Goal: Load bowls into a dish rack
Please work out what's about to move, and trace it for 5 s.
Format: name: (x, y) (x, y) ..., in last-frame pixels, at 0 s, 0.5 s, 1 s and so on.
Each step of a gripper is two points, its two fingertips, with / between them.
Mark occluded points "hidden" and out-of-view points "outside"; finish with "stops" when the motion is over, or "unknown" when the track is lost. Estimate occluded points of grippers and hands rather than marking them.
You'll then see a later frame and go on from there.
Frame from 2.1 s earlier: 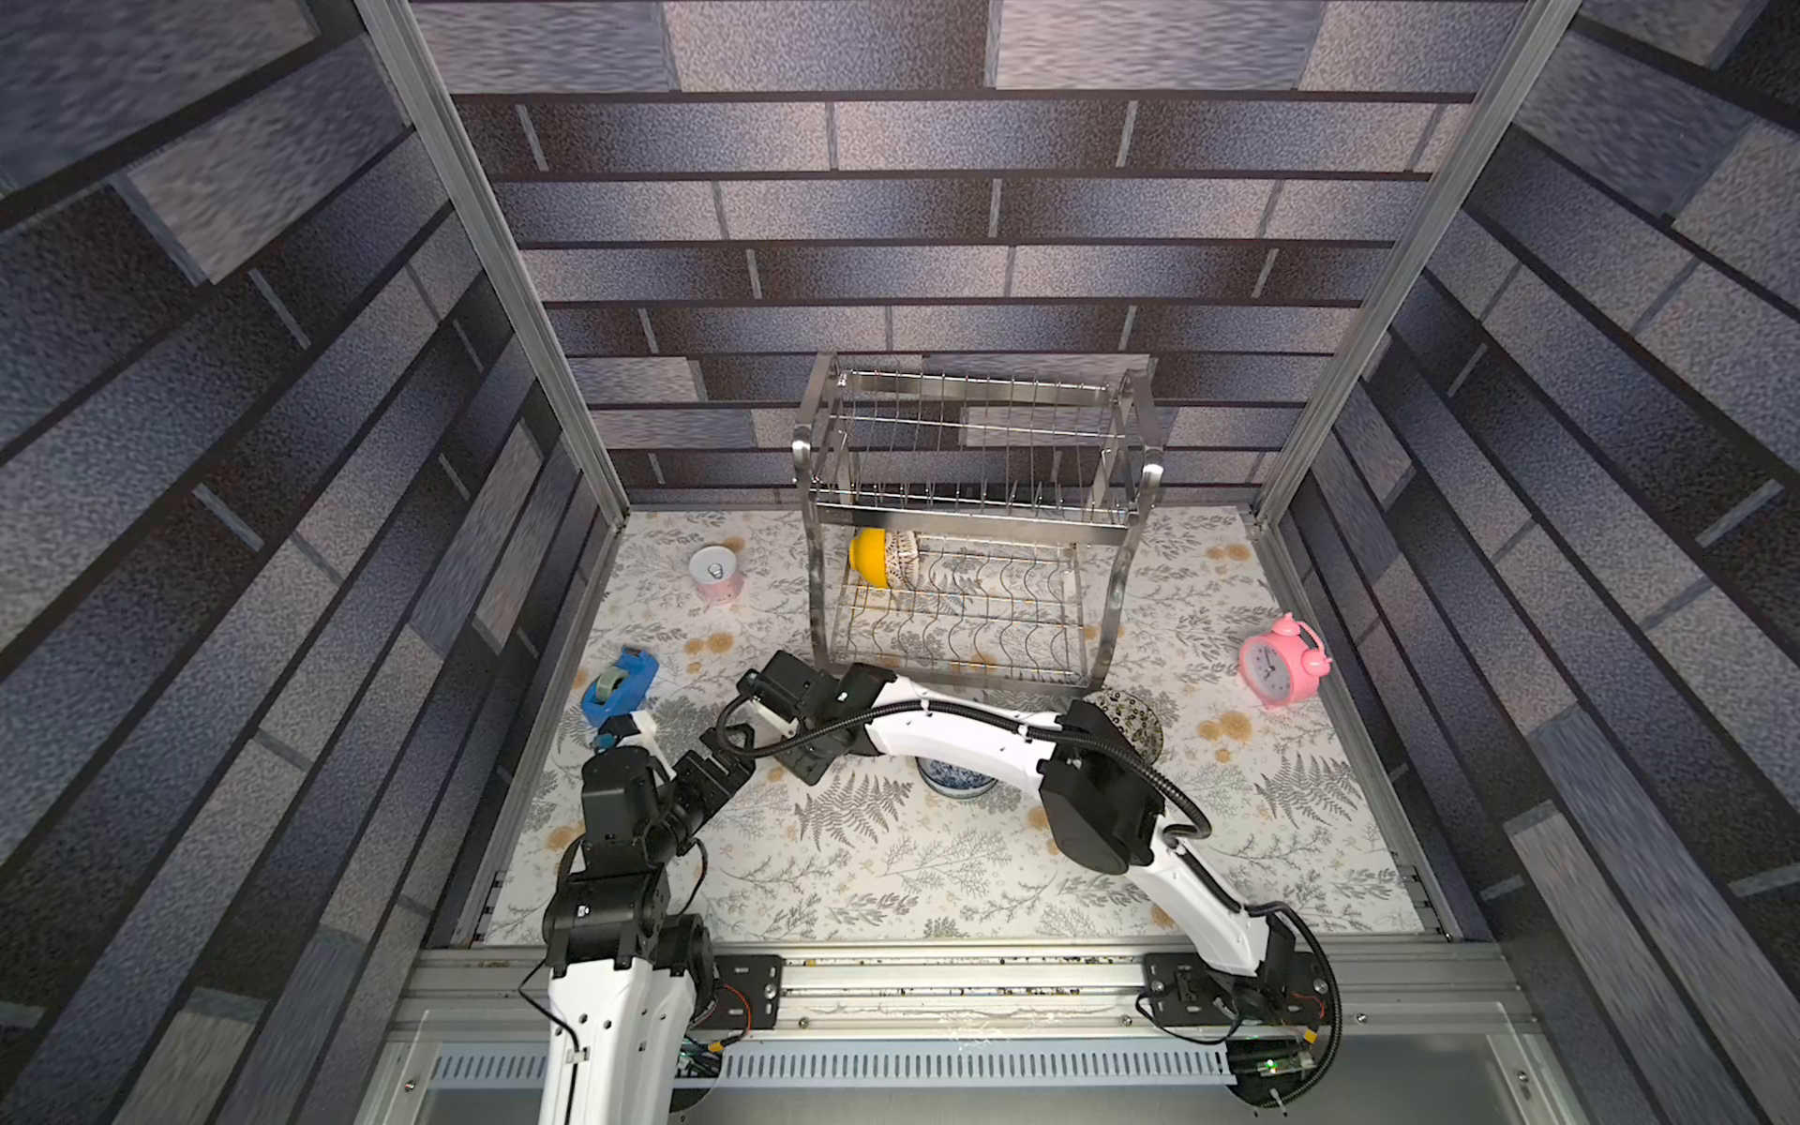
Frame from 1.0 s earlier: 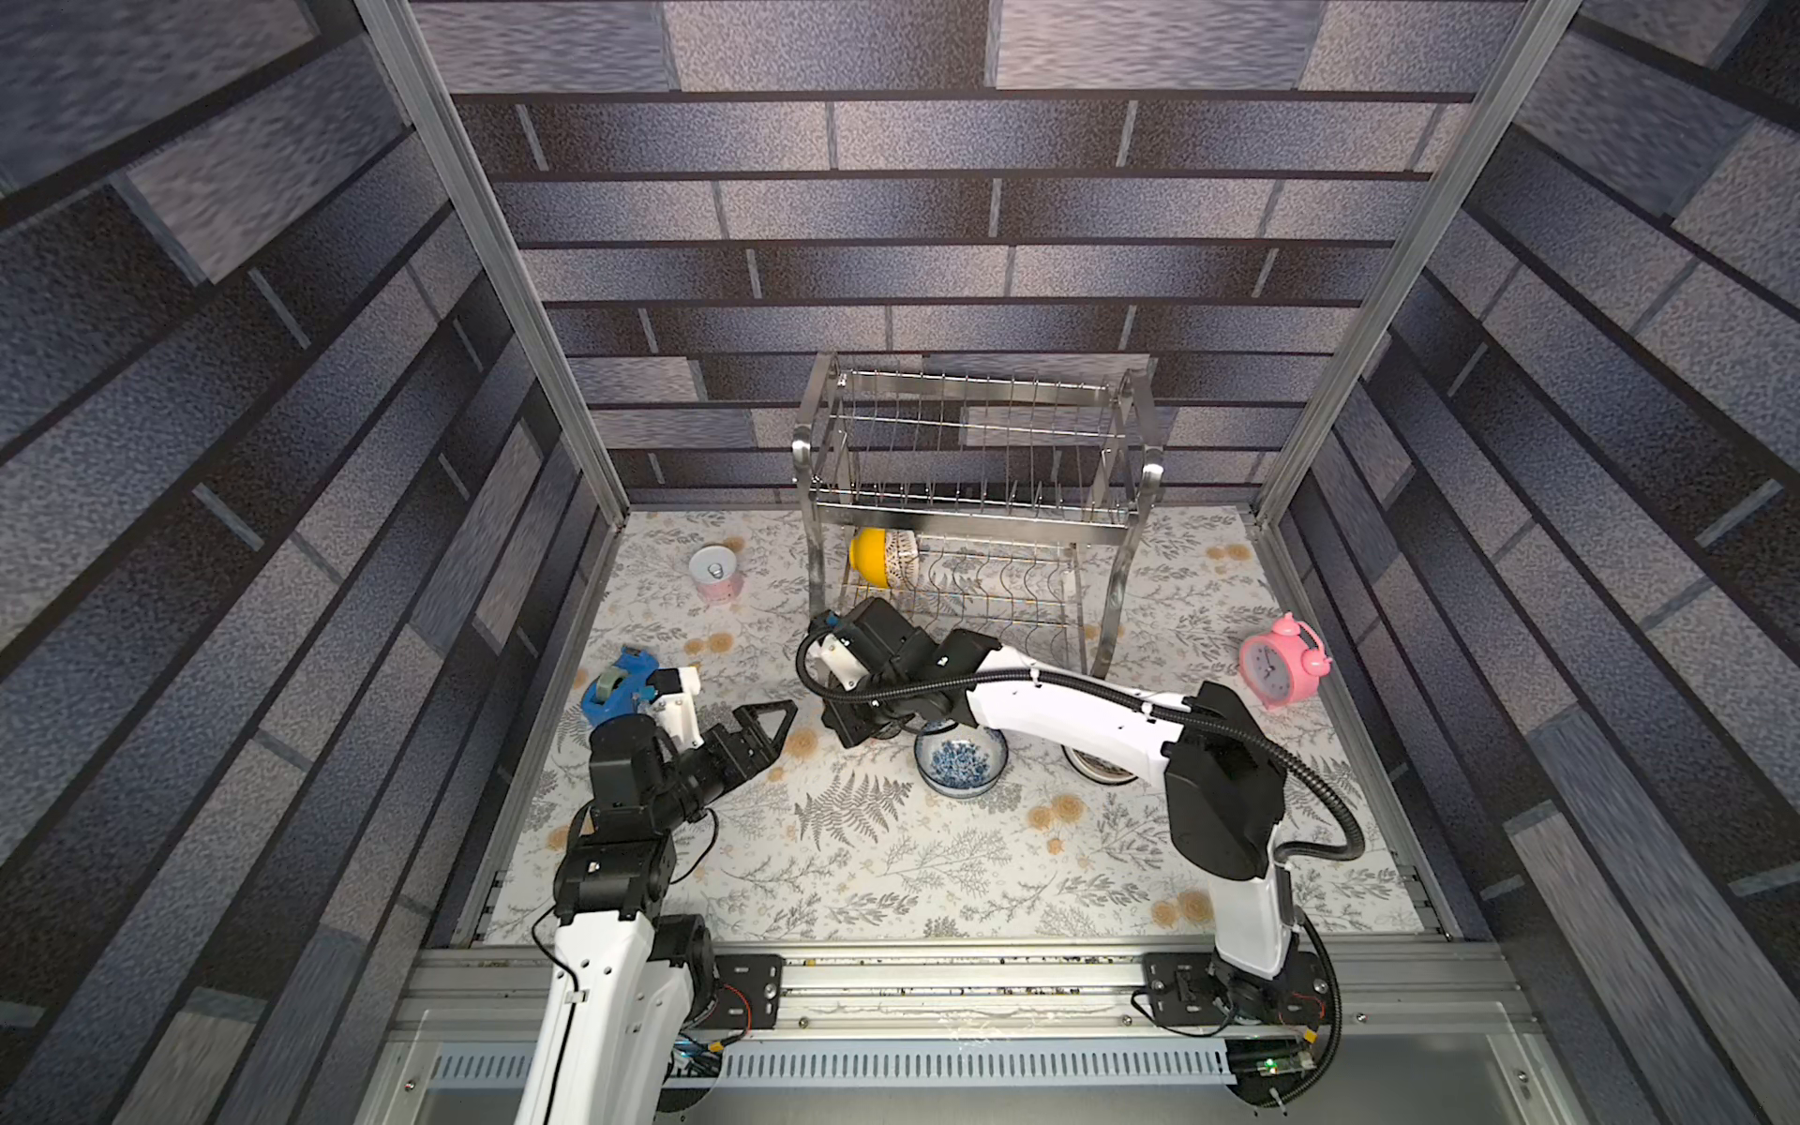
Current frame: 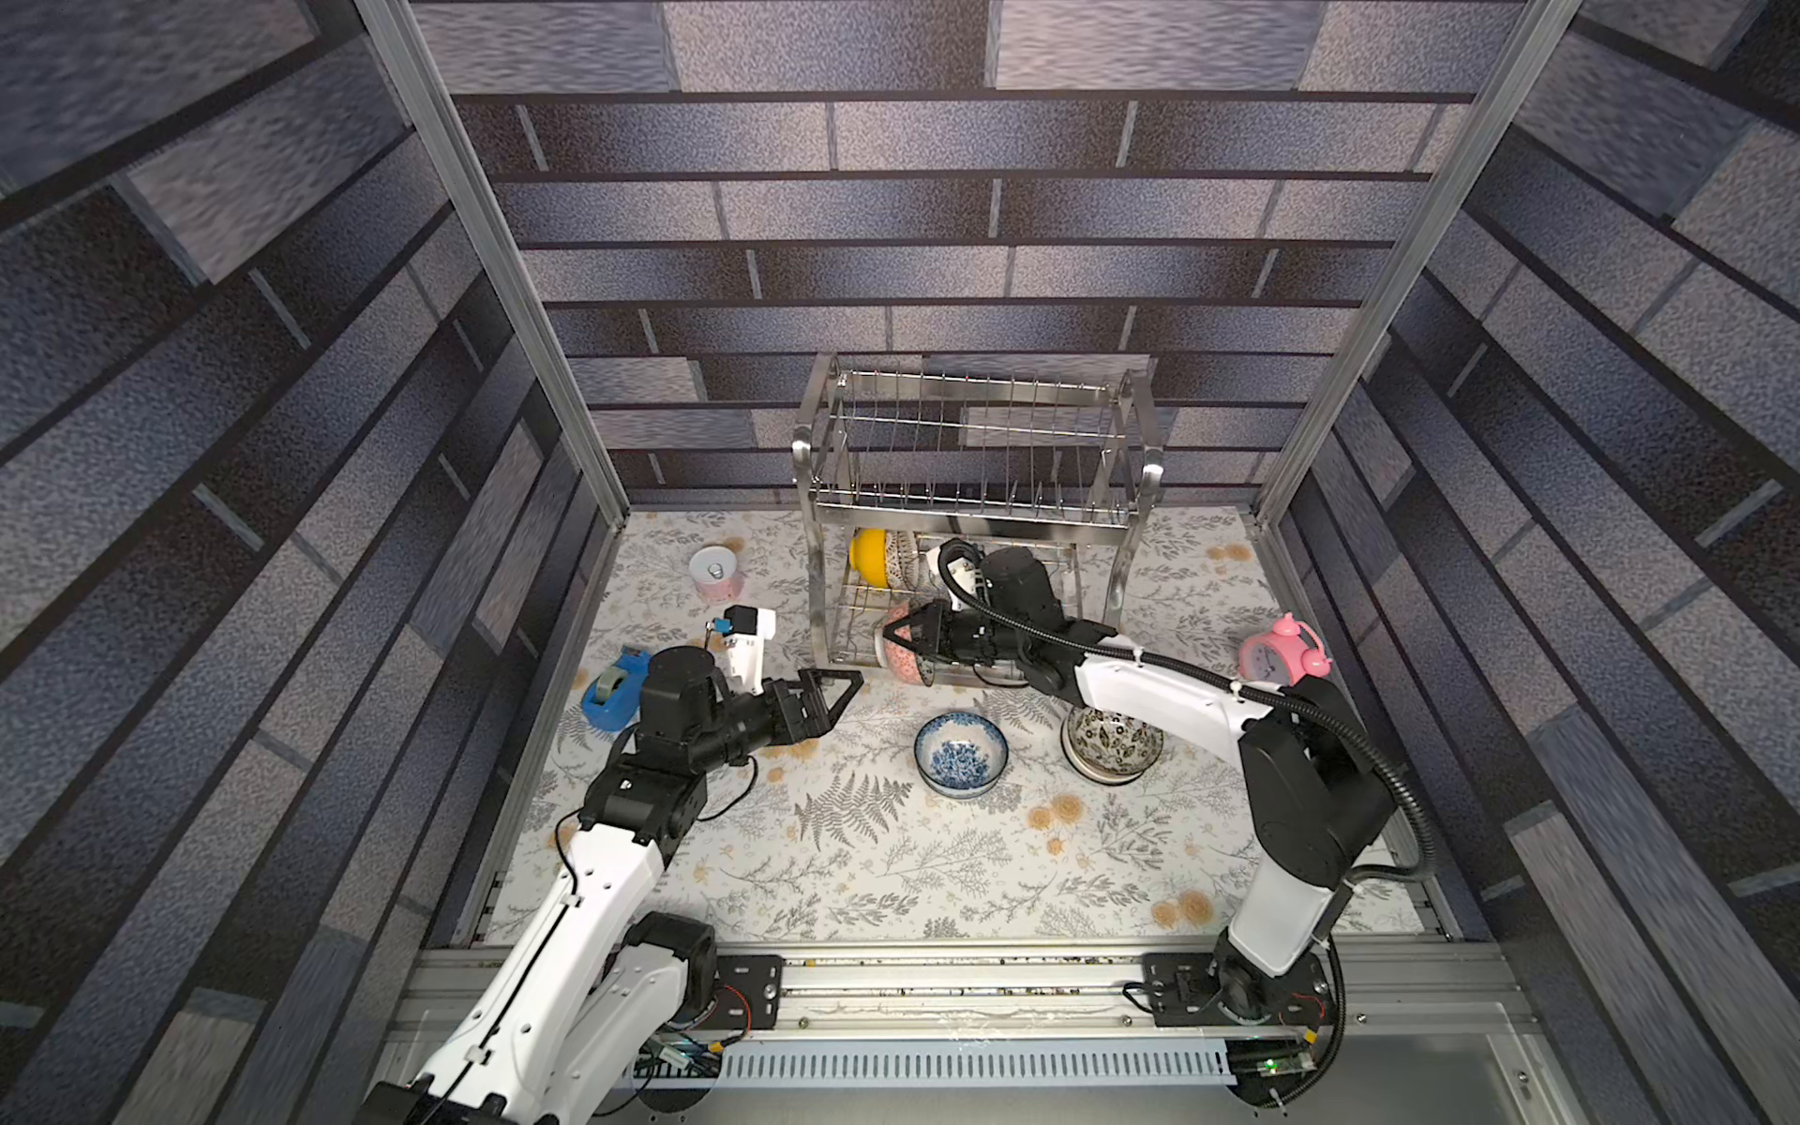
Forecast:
pink bowl: (900, 650) (906, 630) (917, 622) (920, 609) (919, 591) (918, 578) (917, 565) stops
robot's left gripper: (815, 687)/(860, 678) (831, 679)/(877, 675) (837, 679)/(884, 676) (835, 680)/(883, 679) (835, 684)/(883, 682) (836, 687)/(885, 683) (841, 690)/(892, 687) stops
robot's right gripper: (884, 633)/(886, 634) (900, 599)/(902, 601) (912, 595)/(914, 597) (915, 576)/(918, 579) (923, 560)/(925, 563) (923, 537)/(926, 539) stops

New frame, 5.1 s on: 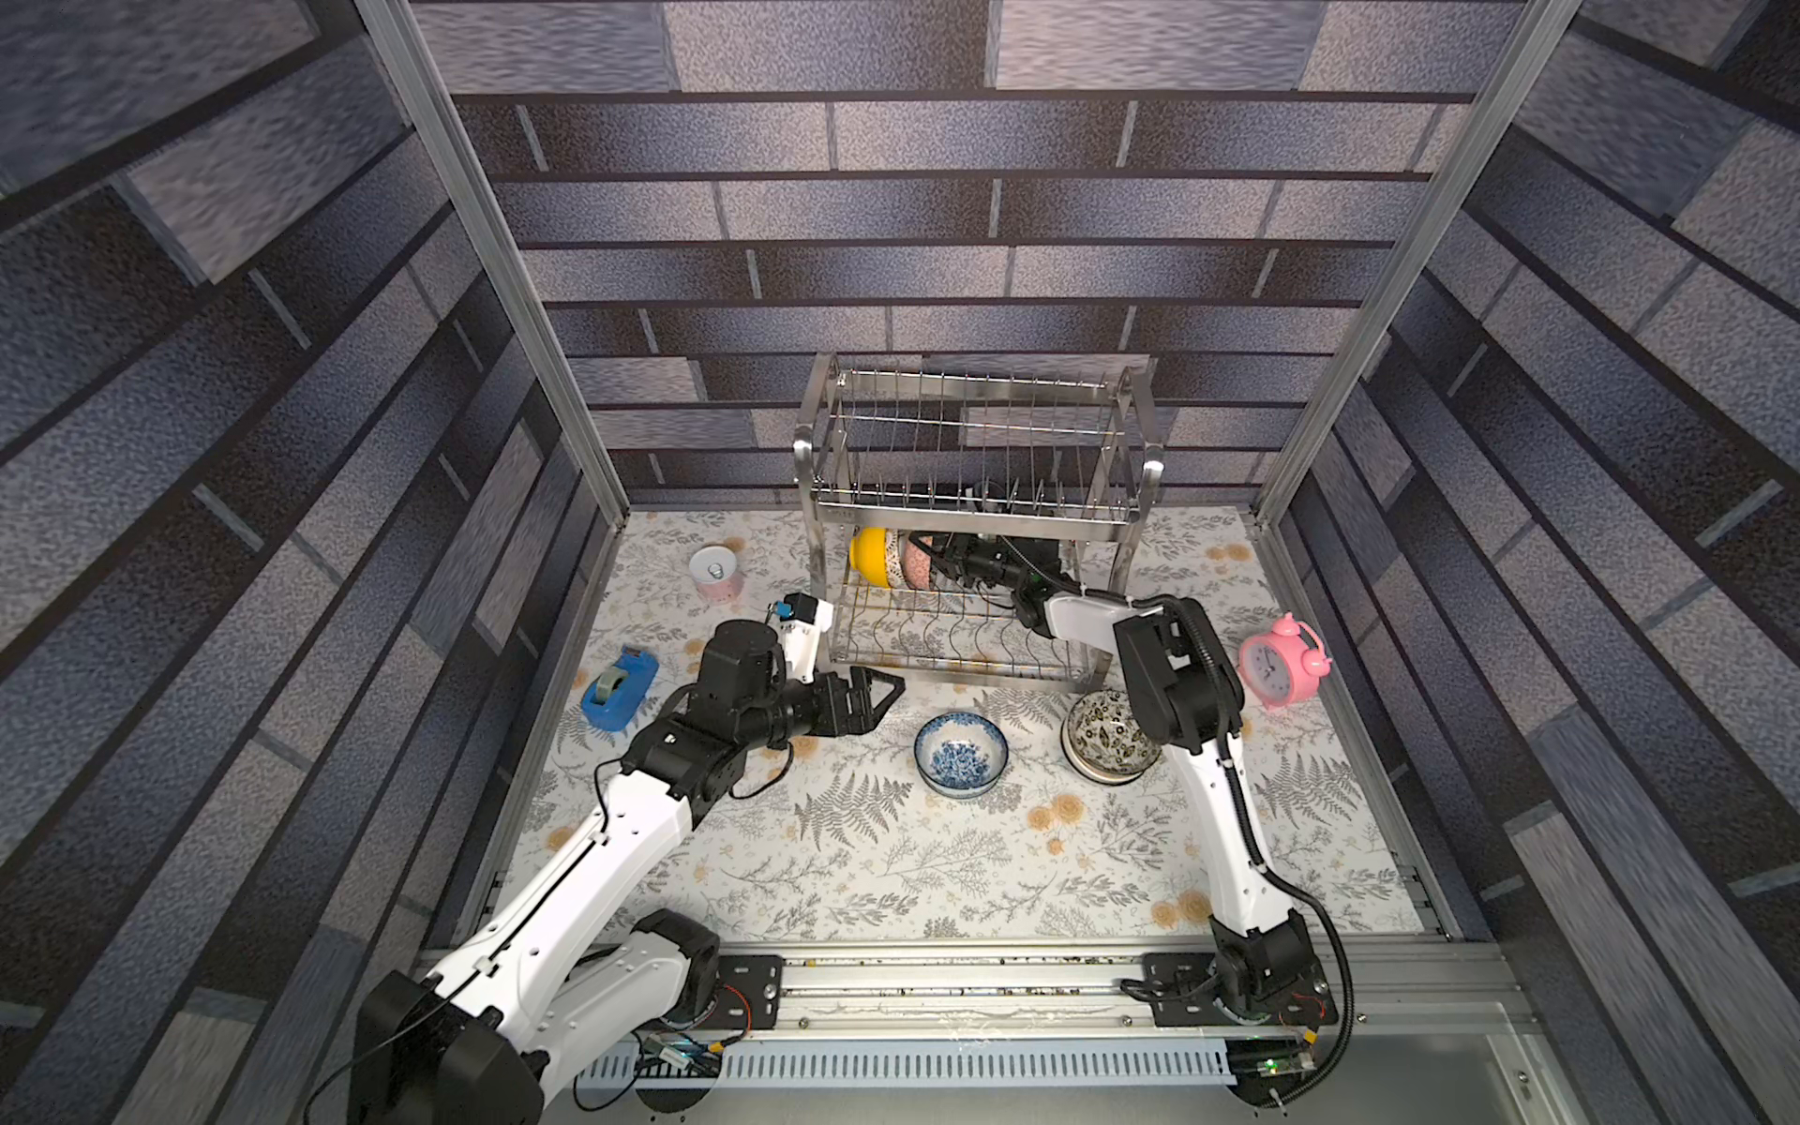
robot's left gripper: (850, 686)/(903, 685) (849, 686)/(903, 685) (850, 686)/(905, 688) (861, 693)/(915, 694) (870, 699)/(924, 702) (870, 715)/(925, 721) (845, 754)/(902, 759) (832, 781)/(886, 782) stops
robot's right gripper: (911, 536)/(914, 542) (916, 543)/(925, 558) (931, 552)/(951, 572) (949, 595)/(985, 612) (950, 644)/(988, 655) (945, 692)/(996, 679) (940, 718)/(988, 687) (932, 768)/(961, 734) (933, 795)/(954, 763) (936, 797)/(953, 770) (939, 796)/(948, 783)

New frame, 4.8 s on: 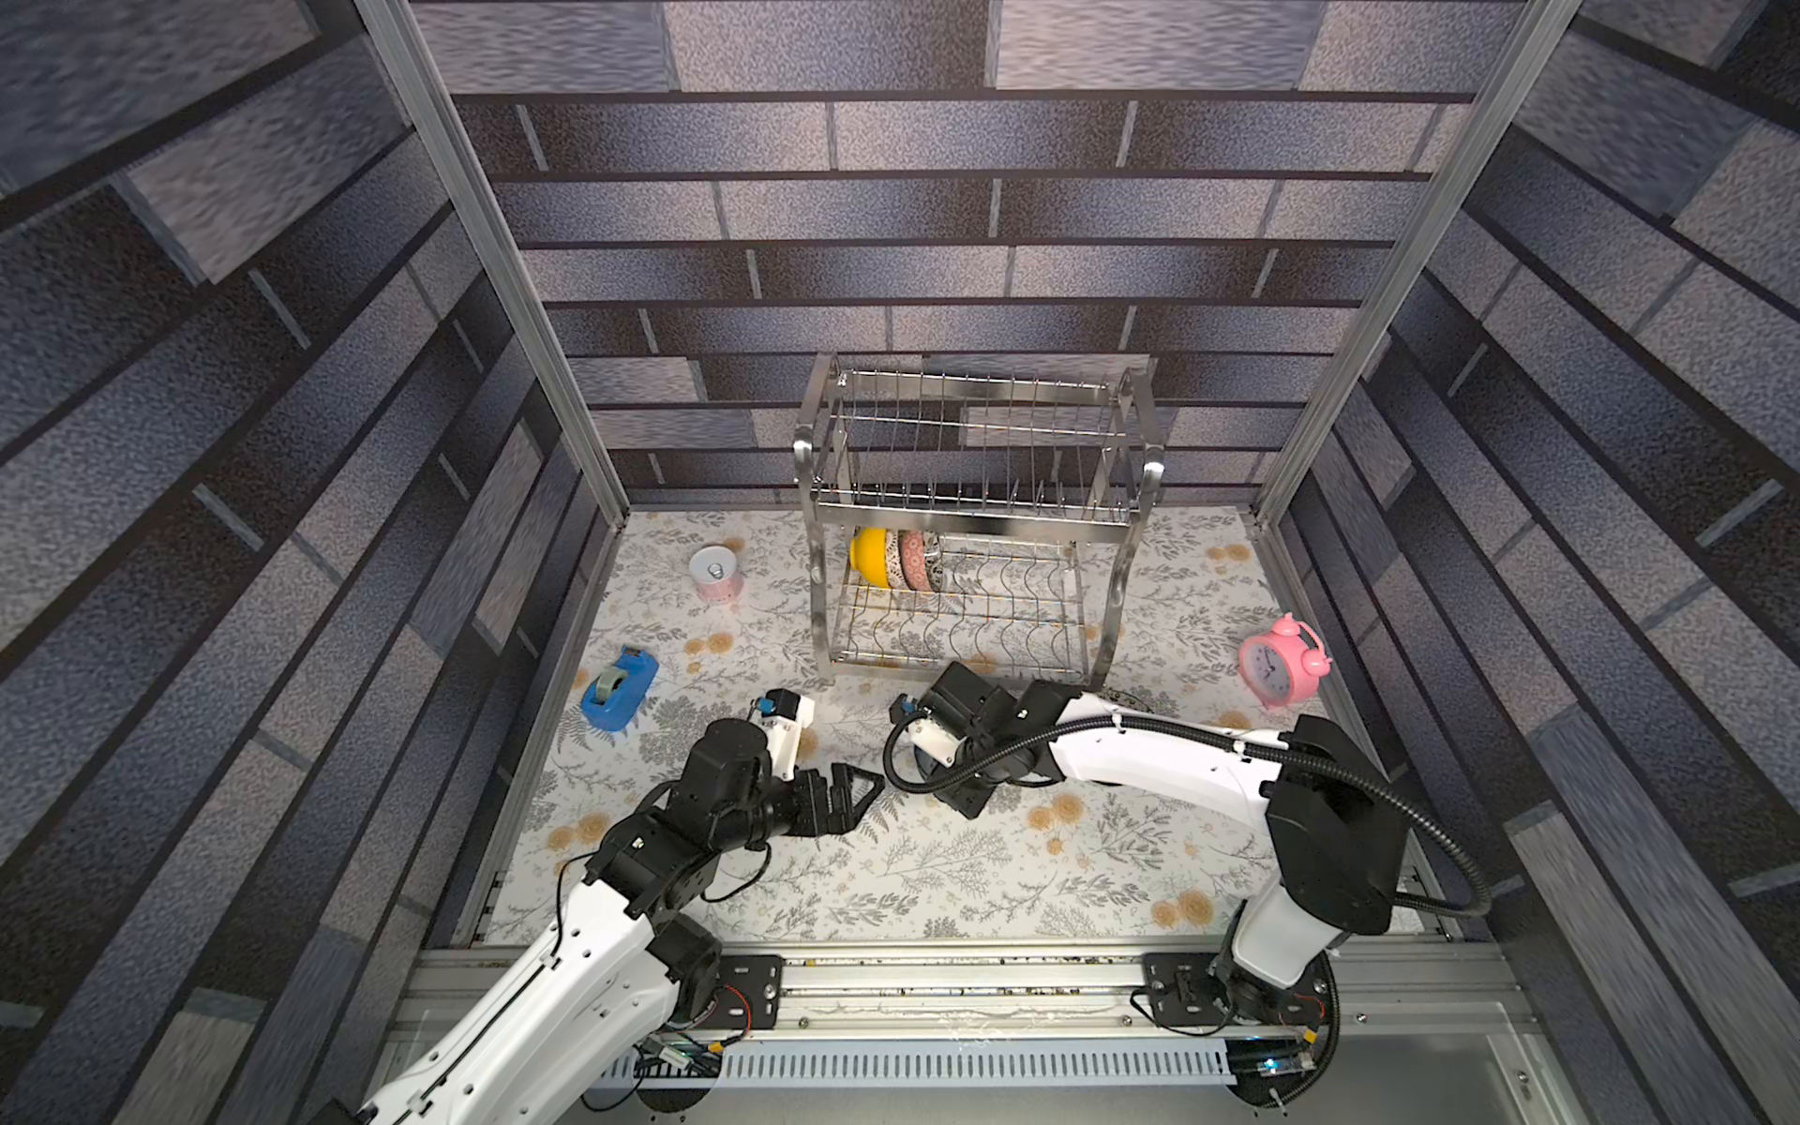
blue and white patterned bowl: hidden hidden hidden hidden hidden (947, 659) (946, 649) (951, 643) (955, 626) (960, 607) (963, 588)
robot's left gripper: (828, 786)/(883, 785) (828, 786)/(883, 785) (828, 788)/(884, 786) (830, 783)/(886, 782) (842, 743)/(898, 745) (850, 696)/(903, 697) (850, 683)/(900, 684) stops
robot's right gripper: (938, 797)/(952, 777) (934, 783)/(937, 779) (932, 781)/(934, 777) (918, 758)/(921, 754) (913, 711)/(917, 708) (926, 665)/(929, 664) (930, 633)/(933, 634) (940, 617)/(943, 618) (944, 596)/(947, 597) (952, 577)/(954, 579) (957, 558)/(959, 560)

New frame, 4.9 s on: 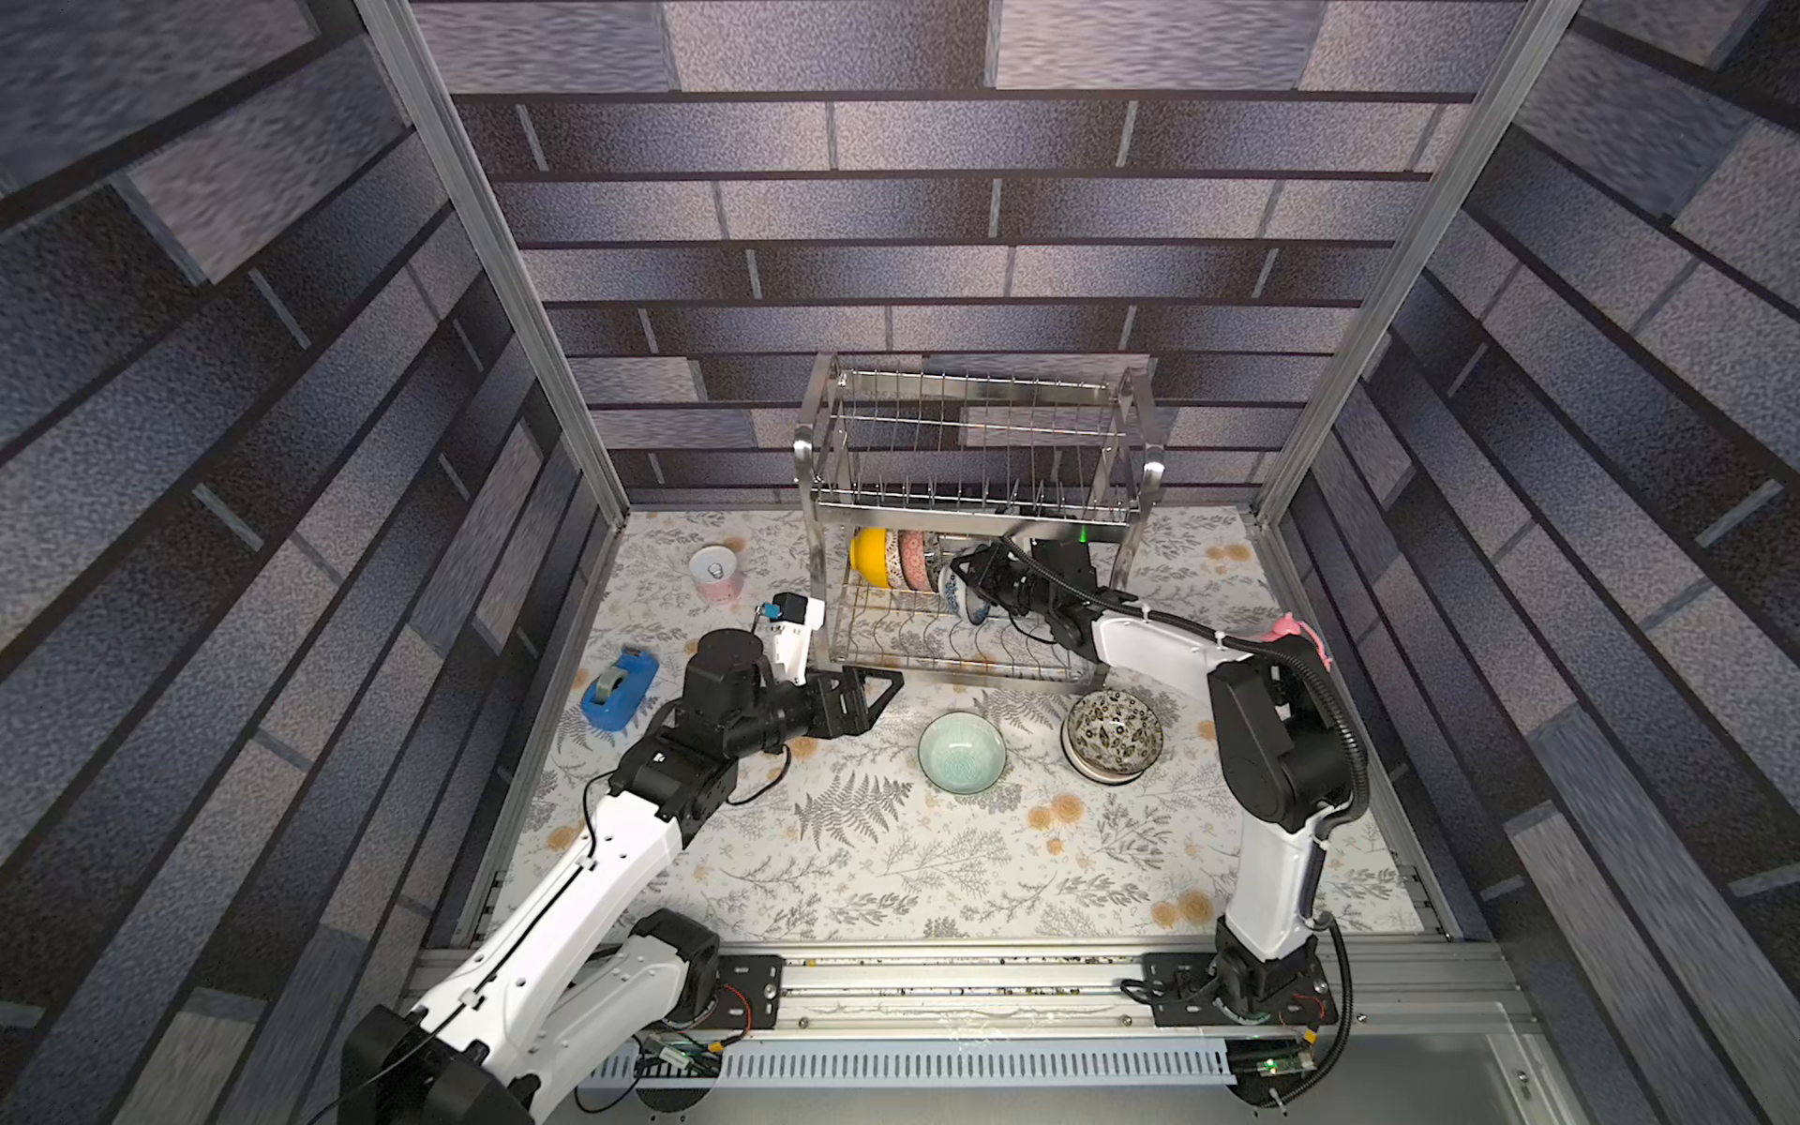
blue and white patterned bowl: (965, 591) (955, 577) stops
robot's right gripper: (956, 561)/(959, 563) (950, 548)/(952, 549) (941, 534)/(943, 536) (939, 526)/(940, 528) (936, 529)/(937, 531) (938, 531)/(939, 533) (940, 536)/(943, 542) (951, 527)/(960, 541) (958, 557)/(980, 579) (947, 599)/(975, 618) (940, 635)/(977, 647)

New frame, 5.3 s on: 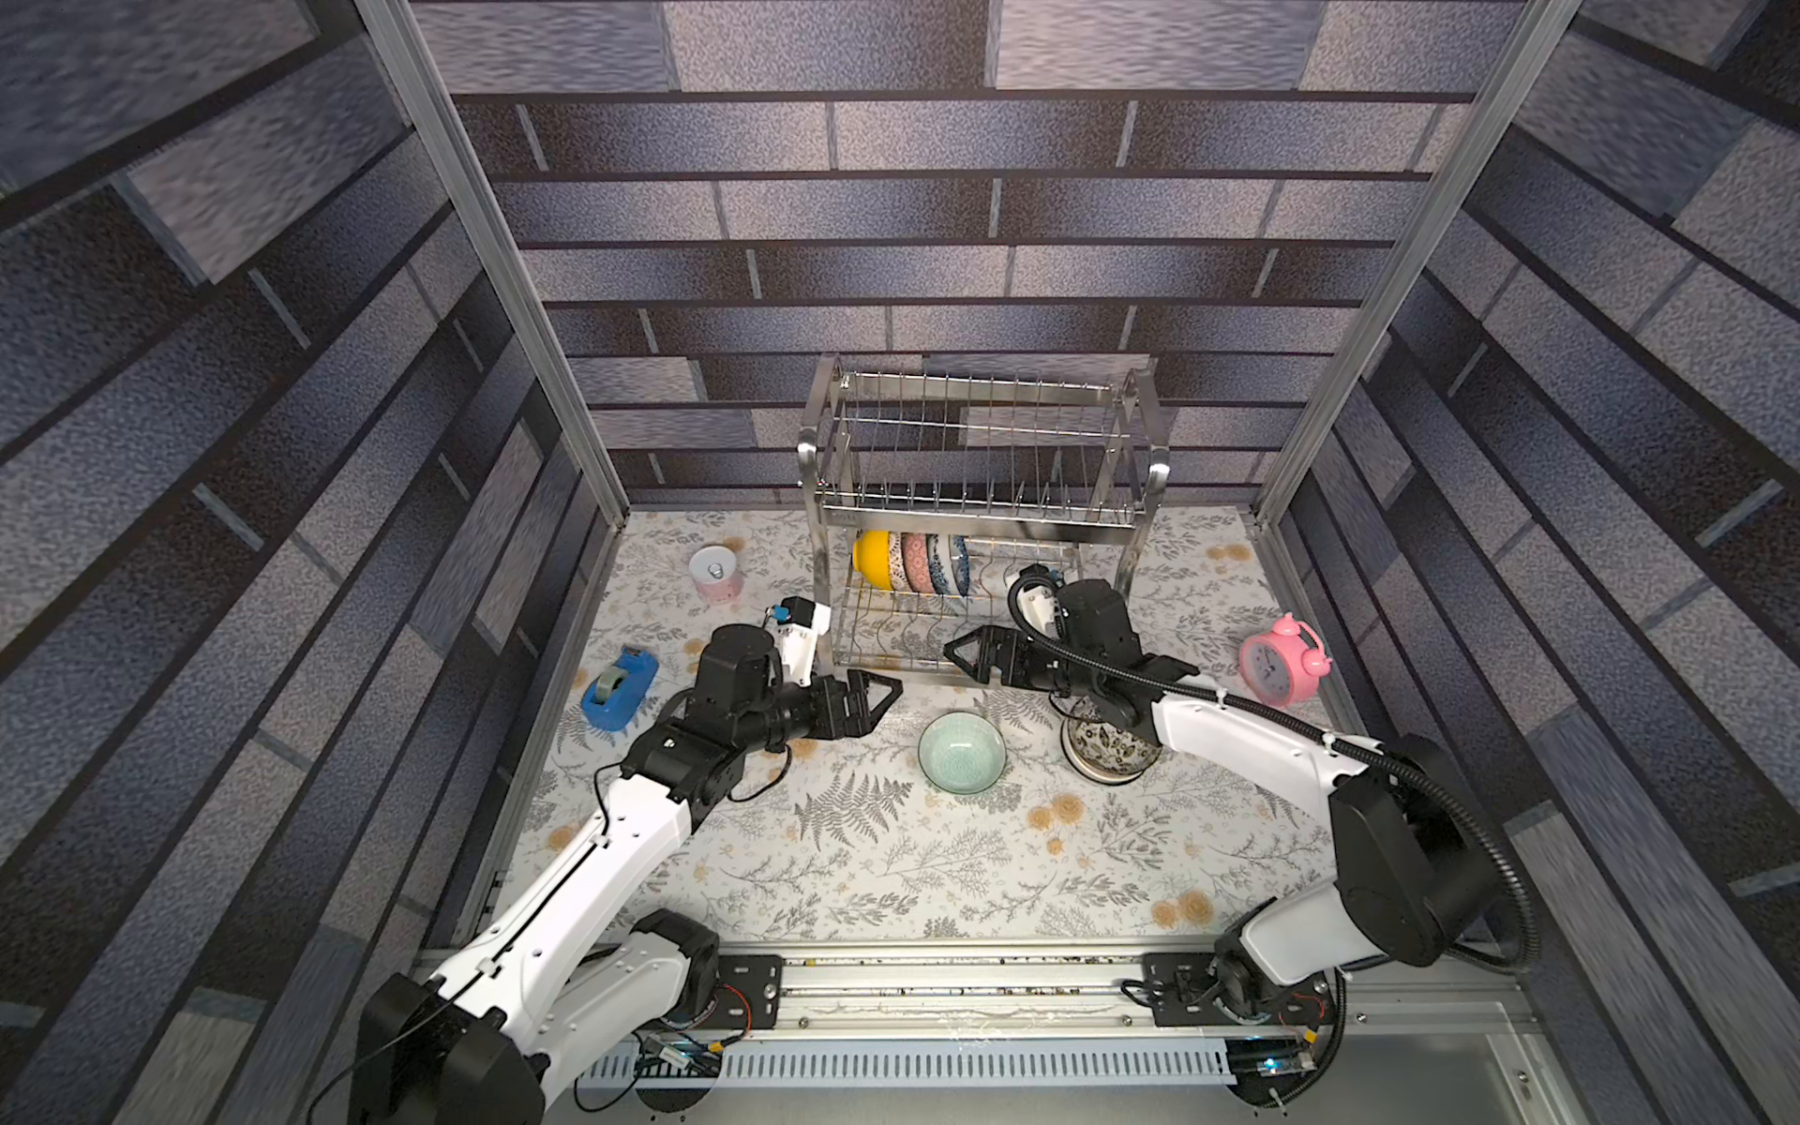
robot's left gripper: (847, 688)/(899, 687) (844, 701)/(896, 700) (838, 734)/(891, 735) (823, 754)/(877, 754) (815, 758)/(869, 756) (809, 757)/(863, 753) (809, 758)/(863, 753) (810, 759)/(864, 754) (813, 755)/(866, 749) (825, 723)/(876, 720) (828, 708)/(879, 705)
robot's right gripper: (945, 652)/(989, 659) (949, 691)/(1001, 686) (921, 728)/(978, 697) (905, 771)/(959, 726) (911, 790)/(947, 752) (925, 794)/(941, 776) (932, 780)/(936, 776) (927, 782)/(931, 778) (921, 779)/(925, 775) (918, 729)/(922, 726) (924, 692)/(929, 691)

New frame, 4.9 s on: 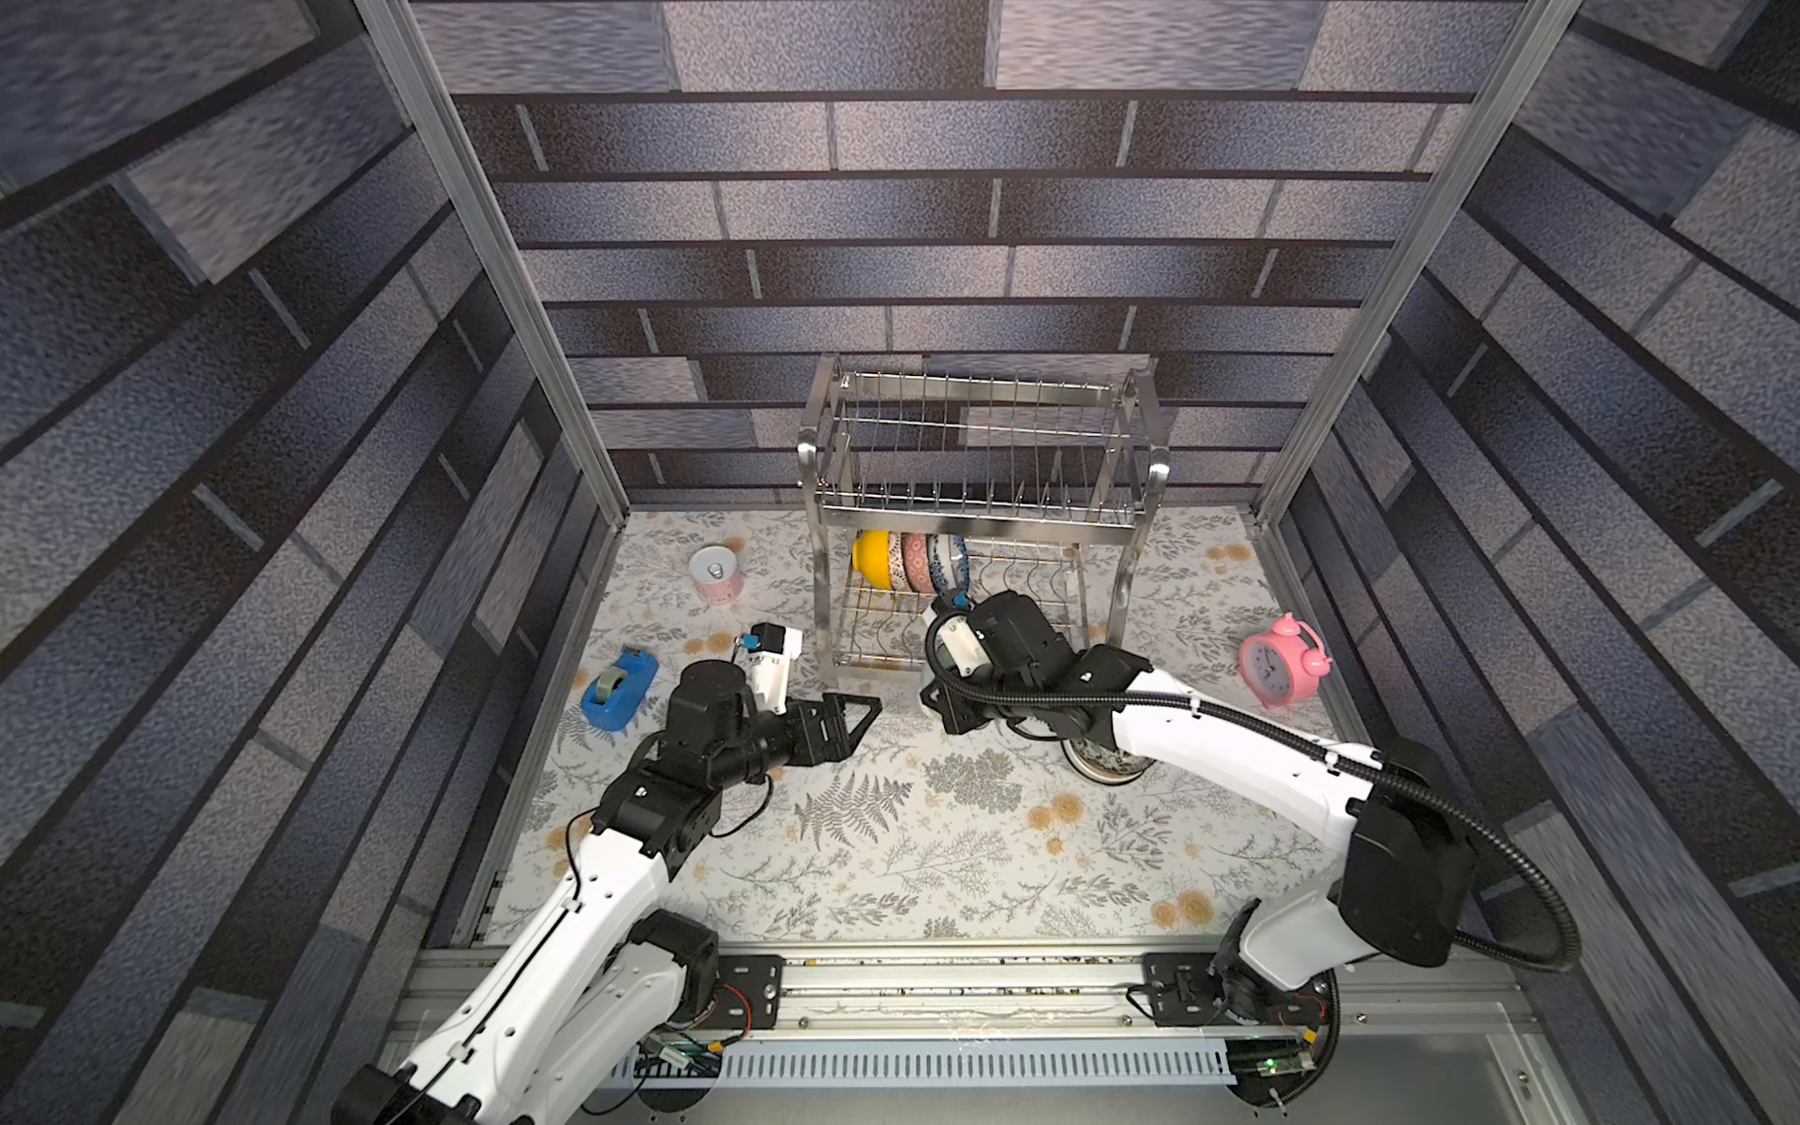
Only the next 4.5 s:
pale green bowl: hidden (953, 664) (951, 651) (958, 642) (974, 628) (988, 610) (988, 594) (976, 571) (962, 565) (962, 565)
robot's right gripper: (923, 697)/(928, 695) (929, 666)/(933, 666) (933, 635)/(937, 635) (942, 618)/(945, 620) (961, 601)/(964, 603) (972, 581)/(976, 583) (978, 564)/(981, 566) (971, 541)/(974, 544) (952, 535)/(954, 537) (950, 536)/(952, 538)

